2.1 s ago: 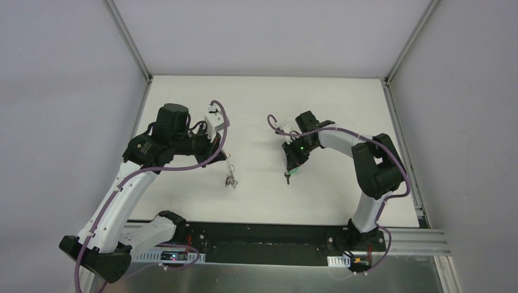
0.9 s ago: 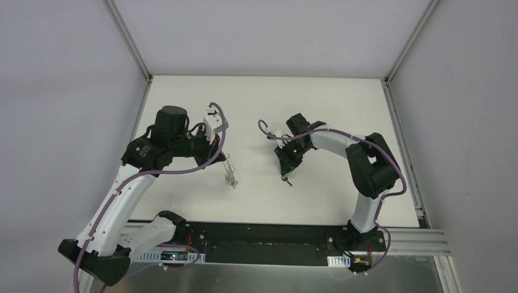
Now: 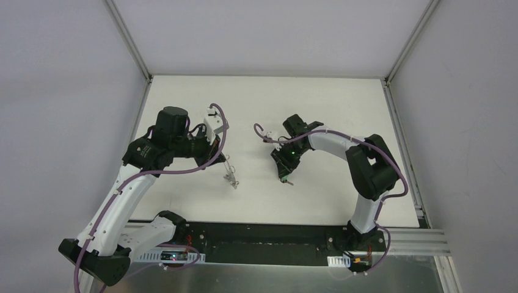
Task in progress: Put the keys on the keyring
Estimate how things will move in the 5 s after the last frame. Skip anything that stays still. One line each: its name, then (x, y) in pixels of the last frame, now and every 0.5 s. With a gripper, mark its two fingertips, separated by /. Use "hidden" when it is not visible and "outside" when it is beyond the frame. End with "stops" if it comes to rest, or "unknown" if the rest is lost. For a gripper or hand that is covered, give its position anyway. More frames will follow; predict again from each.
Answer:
key with green tag: (286, 179) (286, 179) (286, 180) (287, 182) (289, 184) (291, 184) stops
robot's right gripper: (280, 177)/(282, 174) (277, 177)/(279, 171) (278, 181)/(280, 175) (280, 178)/(280, 177) (283, 178)/(283, 178) (291, 173)/(291, 173) (290, 174)/(291, 173) (291, 175)/(292, 174) (291, 174)/(292, 173) (292, 176)/(292, 175) (290, 178)/(291, 177)

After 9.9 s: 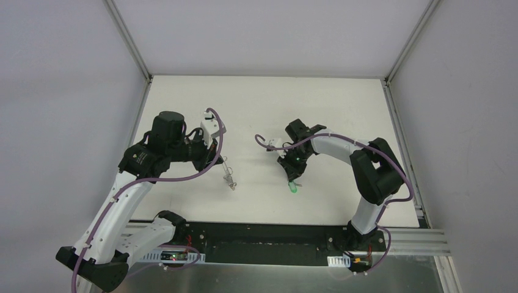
metal keyring holder with rings: (228, 174) (228, 174) (233, 169) (242, 163) (252, 163) (257, 163) (261, 165) stops
key with green tag: (294, 186) (291, 185) (283, 172) (276, 157) (271, 155) stops
robot's left gripper: (223, 159)/(223, 159) (224, 160)/(224, 160) (227, 159)/(227, 159) (241, 150)/(241, 150) (254, 149)/(254, 149) (256, 148)/(256, 148) (264, 148)/(264, 148) (264, 152)/(264, 152) stops
robot's right gripper: (290, 180)/(290, 180) (289, 178)/(289, 178) (284, 165)/(284, 165) (274, 152)/(274, 152) (270, 147)/(270, 147) (270, 154)/(270, 154) stops

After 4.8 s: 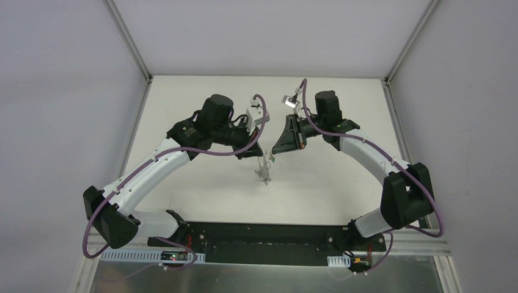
metal keyring holder with rings: (264, 168) (265, 168) (265, 168) (265, 168) (259, 167) (251, 169) (251, 170) (260, 166) stops
key with green tag: (272, 157) (271, 159) (270, 160) (270, 161) (283, 145) (292, 156) (295, 155) (292, 152) (284, 146) (277, 149) (273, 153)
robot's left gripper: (264, 153)/(264, 153) (264, 153)/(264, 153) (264, 153)/(264, 153) (264, 153)/(264, 153) (256, 152)/(256, 152) (249, 154)/(249, 154) (253, 154)/(253, 154) (260, 150)/(260, 150) (261, 149)/(261, 149) stops
robot's right gripper: (272, 151)/(272, 151) (271, 154)/(271, 154) (270, 155)/(270, 155) (270, 155)/(270, 155) (283, 144)/(283, 144) (294, 150)/(294, 150) (296, 152)/(296, 152) (295, 149)/(295, 149) (285, 140)/(285, 140) (277, 144)/(277, 144) (273, 147)/(273, 147)

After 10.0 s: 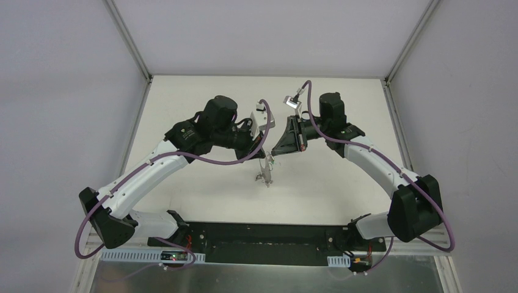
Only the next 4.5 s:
metal keyring holder with rings: (265, 169) (266, 170) (266, 169) (266, 170) (266, 171) (268, 176) (274, 178) (283, 174) (282, 171) (282, 170)
key with green tag: (271, 160) (271, 160) (270, 161) (270, 162) (270, 163) (272, 168) (278, 170) (287, 168) stops
robot's left gripper: (266, 155)/(266, 155) (265, 156)/(265, 156) (266, 155)/(266, 155) (266, 156)/(266, 156) (266, 156)/(266, 156) (269, 163)/(269, 163) (275, 163)/(275, 163) (283, 158)/(283, 158) (283, 155)/(283, 155) (284, 153)/(284, 153)
robot's right gripper: (271, 153)/(271, 153) (271, 153)/(271, 153) (271, 153)/(271, 153) (271, 155)/(271, 154) (274, 154)/(274, 153) (278, 146)/(277, 143) (282, 156)/(281, 152) (284, 158)/(284, 153) stops

